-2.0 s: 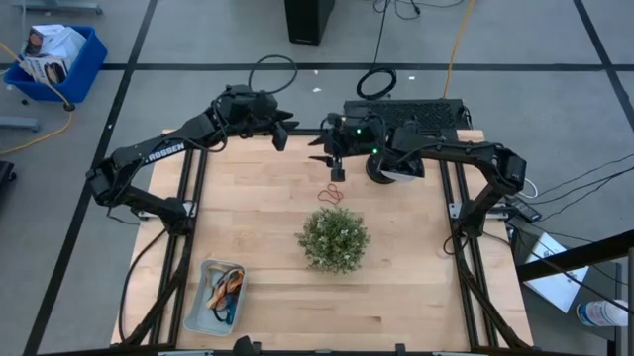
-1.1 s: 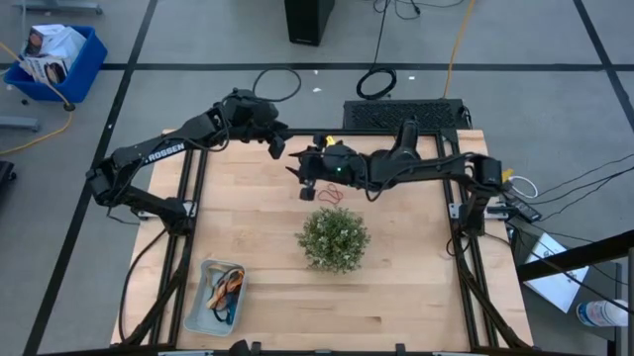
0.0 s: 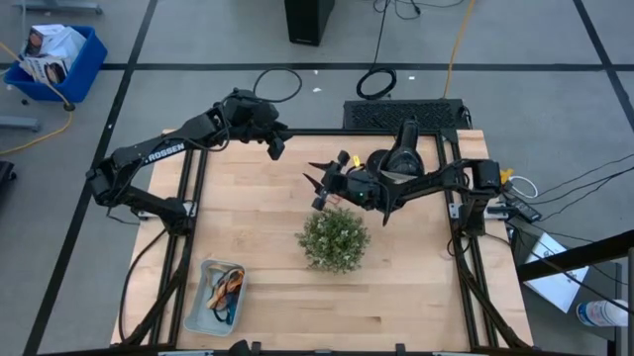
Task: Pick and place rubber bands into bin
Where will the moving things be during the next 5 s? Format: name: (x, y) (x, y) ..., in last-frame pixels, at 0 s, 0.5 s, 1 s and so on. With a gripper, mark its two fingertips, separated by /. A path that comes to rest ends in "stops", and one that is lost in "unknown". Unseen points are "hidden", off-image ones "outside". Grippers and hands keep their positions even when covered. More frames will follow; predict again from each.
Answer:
robot's left gripper: (287, 127)/(292, 135) (287, 127)/(292, 135) (287, 126)/(292, 134) (286, 125)/(291, 134) (283, 122)/(289, 130) (283, 123)/(289, 131) (260, 144)/(263, 154) (260, 145)/(264, 154) (263, 149)/(267, 158) stops
robot's right gripper: (305, 172)/(310, 163) (303, 182)/(308, 173) (305, 187)/(310, 179) (310, 186)/(315, 179) (310, 189)/(315, 181) (315, 188)/(321, 182) (309, 192)/(315, 185) (308, 190)/(314, 183) (314, 193)/(321, 183) (312, 200)/(319, 189) (319, 192)/(327, 184)

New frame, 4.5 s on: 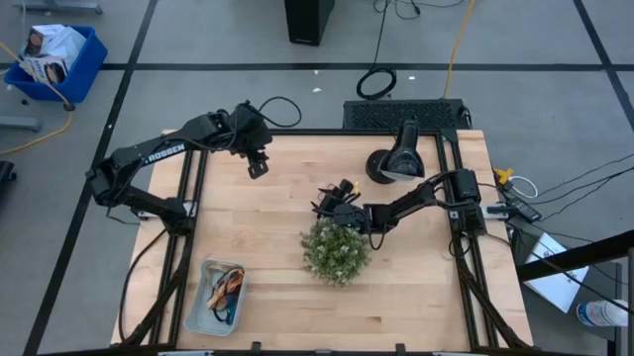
red rubber band: (331, 195) (331, 195) (330, 195) (330, 195) (330, 195) (330, 195) (330, 196) (333, 193) (336, 180) (335, 172) (332, 168)
robot's left gripper: (265, 148)/(268, 158) (265, 148)/(268, 158) (265, 148)/(268, 158) (265, 148)/(268, 158) (265, 148)/(268, 158) (265, 148)/(268, 157) (265, 148)/(268, 157) (267, 146)/(271, 156) (269, 146)/(273, 156) (281, 155)/(283, 165) (307, 164)/(303, 175)
robot's right gripper: (312, 200)/(319, 189) (319, 192)/(327, 184) (324, 193)/(331, 187) (330, 200)/(336, 195) (333, 201)/(338, 195) (338, 203)/(340, 201) (339, 202)/(339, 202) (333, 196)/(333, 196) (336, 181)/(336, 181) (336, 157)/(336, 157) (332, 151)/(332, 151)

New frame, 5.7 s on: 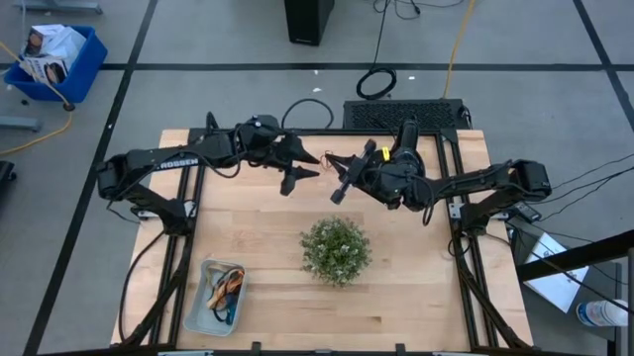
red rubber band: (327, 161) (326, 161) (326, 160) (297, 170) (268, 181) (240, 191) (204, 235) (197, 253) (203, 266) (210, 278) (214, 281)
robot's left gripper: (319, 163)/(319, 174) (324, 160)/(323, 172) (323, 165)/(323, 165) (321, 164)/(321, 164) (296, 148)/(296, 149) (244, 185)/(244, 185) (200, 235)/(200, 235) (193, 250)/(193, 251) (197, 269)/(197, 270) (200, 281)/(200, 281) (209, 282)/(209, 284)
robot's right gripper: (327, 154)/(327, 154) (327, 155)/(327, 155) (327, 156)/(327, 156) (326, 157)/(328, 154) (324, 165)/(332, 155) (325, 163)/(332, 153) (331, 147)/(338, 137) (332, 144)/(340, 135) (329, 150)/(337, 141) (324, 173)/(330, 162) (324, 173)/(330, 162)

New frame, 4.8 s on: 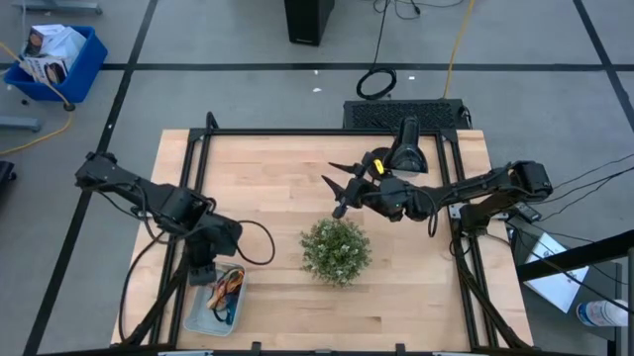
robot's left gripper: (204, 285)/(204, 285) (210, 276)/(210, 281) (213, 278)/(213, 285) (210, 279)/(211, 285) (217, 277)/(218, 283) (219, 278)/(220, 283) (243, 232)/(243, 237) (248, 174)/(249, 182) (224, 144)/(228, 151) (208, 147)/(212, 153) (217, 161)/(221, 166)
robot's right gripper: (324, 173)/(330, 162) (324, 173)/(330, 162) (324, 173)/(330, 162) (324, 173)/(330, 162) (324, 172)/(331, 161) (324, 170)/(331, 159) (332, 164)/(340, 153) (360, 164)/(367, 152) (386, 186)/(388, 174) (398, 216)/(396, 204) (404, 230)/(399, 219)

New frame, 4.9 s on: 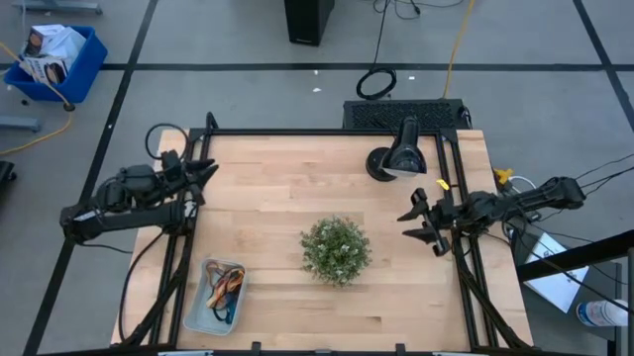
robot's left gripper: (216, 159)/(220, 165) (220, 164)/(224, 169) (219, 163)/(224, 168) (219, 162)/(223, 166) (230, 164)/(234, 169) stops
robot's right gripper: (403, 231)/(398, 219) (414, 241)/(406, 230) (401, 220)/(399, 209) (398, 216)/(398, 206) (398, 214)/(398, 203) (397, 215)/(397, 205) (396, 208)/(398, 198) stops

